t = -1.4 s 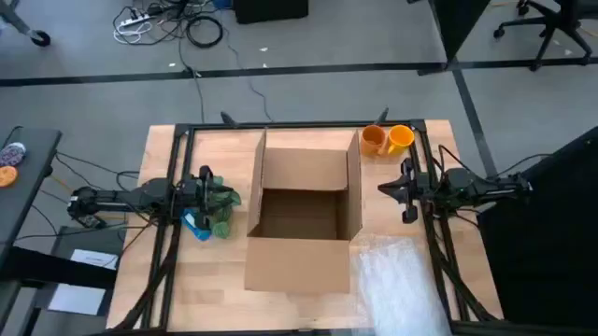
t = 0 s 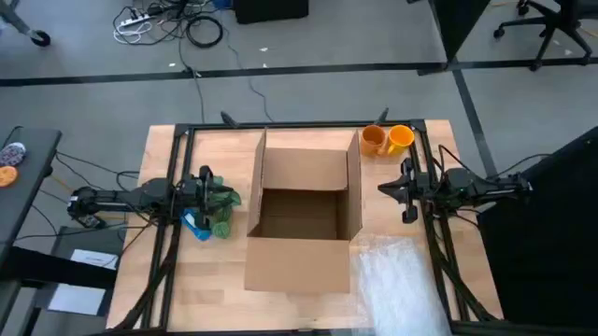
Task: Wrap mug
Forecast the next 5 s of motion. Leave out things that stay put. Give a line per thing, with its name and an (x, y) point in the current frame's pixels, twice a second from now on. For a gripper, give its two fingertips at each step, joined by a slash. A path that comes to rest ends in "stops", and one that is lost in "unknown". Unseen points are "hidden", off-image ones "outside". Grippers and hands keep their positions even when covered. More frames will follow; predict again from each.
right gripper: (377, 187)/(377, 189) (377, 187)/(377, 189) (377, 187)/(377, 189) (377, 187)/(377, 189) (377, 187)/(377, 189) (377, 187)/(377, 189) (377, 187)/(377, 189) (378, 186)/(378, 188) (378, 190)/(378, 192) (376, 216)/(377, 218) (375, 242)/(376, 244)

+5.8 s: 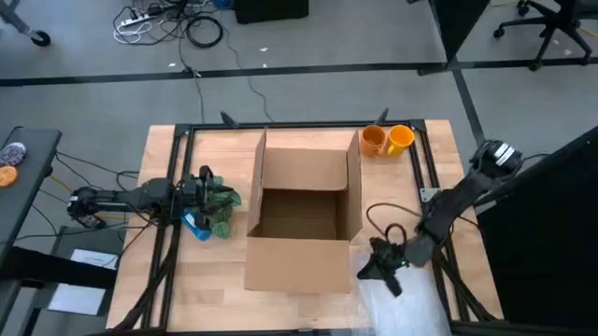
open cardboard box: (303, 214) (303, 214) (293, 189) (290, 182) (290, 172) (290, 160) (290, 160) (290, 160) (291, 155) (293, 145) (294, 139)
right gripper: (357, 275)/(358, 277) (333, 254)/(333, 256) (323, 231)/(323, 233) (318, 229)/(318, 231) (317, 210)/(316, 212) (313, 208)/(313, 210) (292, 237)/(292, 239) (274, 246)/(274, 248) (273, 238)/(273, 240) (279, 219)/(278, 221) (284, 209)/(282, 210)

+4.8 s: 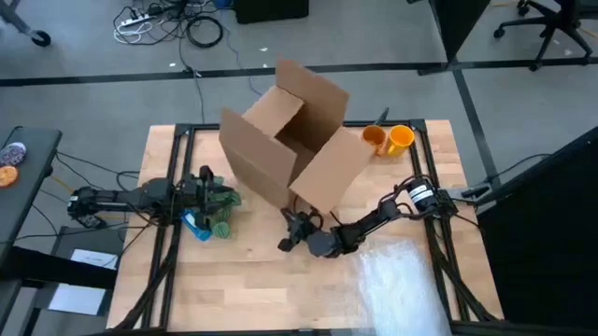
open cardboard box: (294, 139) (294, 138) (294, 136) (293, 134) (294, 132) (295, 128) (295, 122) stops
right gripper: (282, 208)/(280, 210) (287, 209)/(285, 211) (291, 209)/(289, 211) (301, 208)/(299, 209) (309, 206)/(307, 208) (309, 202)/(307, 204) (323, 199)/(321, 201) (343, 232)/(341, 242) (387, 266)/(380, 283) (379, 240)/(377, 251) (371, 251)/(367, 266)

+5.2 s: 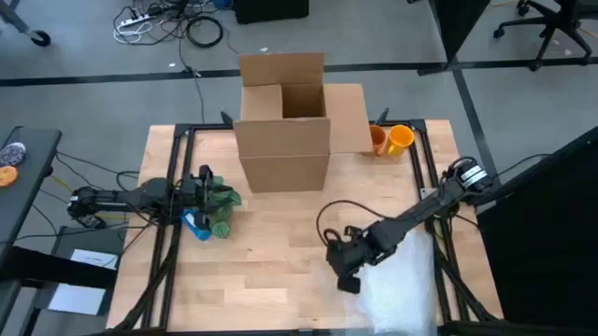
bubble wrap sheet: (396, 277) (406, 272) (400, 272) (398, 272) (392, 267) (382, 259) (362, 238) (369, 233) (373, 231) (369, 235) (348, 246)
bubble wrap stack: (395, 279) (401, 275) (397, 275) (395, 274) (388, 271) (376, 266) (351, 254) (351, 252) (353, 251) (352, 251) (344, 251)
right gripper: (367, 256)/(363, 272) (394, 244)/(391, 254) (378, 248)/(375, 259) (370, 250)/(367, 259) (365, 246)/(363, 251) (358, 238)/(357, 241) (345, 220)/(344, 223) (355, 217)/(354, 220) (365, 216)/(365, 218) (368, 216)/(368, 219) (322, 219)/(322, 221)

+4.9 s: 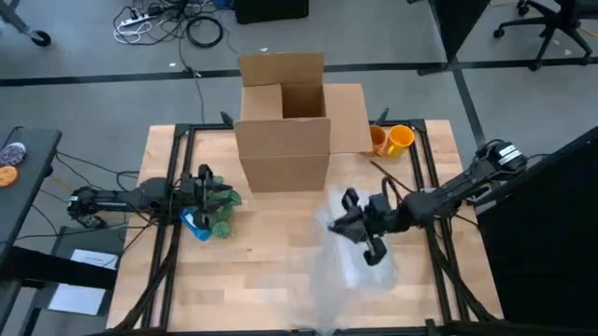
bubble wrap sheet: (350, 250) (336, 230) (299, 219) (262, 209) (276, 233) (277, 242) (275, 239) (274, 238) (274, 238) (274, 238) (276, 245)
bubble wrap stack: (345, 251) (339, 251) (336, 249) stops
left gripper: (233, 188)/(233, 188) (233, 188)/(233, 188) (233, 188)/(233, 188) (233, 188)/(233, 188) (233, 188)/(233, 188) (233, 188)/(233, 188) (233, 188)/(233, 188) (231, 186)/(231, 186) (228, 183)/(228, 183) (229, 187)/(229, 188) (228, 195)/(230, 213)
right gripper: (328, 227)/(328, 229) (299, 188)/(299, 189) (265, 163)/(265, 165) (231, 138)/(231, 140) (239, 201)/(240, 203) (284, 240)/(285, 242) (291, 237)/(291, 245) (303, 244)/(302, 257) (325, 264)/(322, 277) (330, 268)/(328, 274) (329, 272)/(327, 276)

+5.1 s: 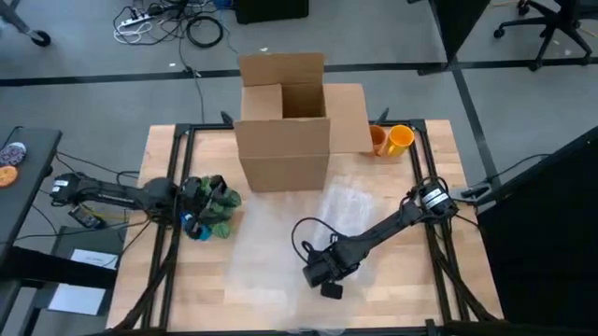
bubble wrap sheet: (277, 246) (281, 246) (285, 245) (285, 245) (281, 246) (273, 245) (282, 243) (292, 247) (287, 251) (281, 260) (278, 267)
bubble wrap stack: (335, 251) (339, 244) (342, 239) (343, 239) (343, 239) (343, 238) (355, 234) (371, 237) (363, 232) stops
left gripper: (227, 197)/(230, 218) (255, 220)/(253, 236) (284, 241)/(278, 253) (292, 238)/(290, 249) (290, 233)/(290, 242) (274, 230)/(274, 239) (278, 219)/(280, 228) (281, 224)/(280, 233) (283, 233)/(283, 243) (269, 259)/(267, 266) (259, 276)/(254, 282)
right gripper: (328, 273)/(327, 276) (333, 266)/(332, 268) (337, 259)/(336, 262) (338, 259)/(337, 262) (338, 259)/(337, 262) (339, 257)/(338, 260) (352, 250)/(351, 253) (371, 258)/(370, 261) (360, 250)/(359, 253) (362, 247)/(361, 250) (366, 246)/(365, 249)

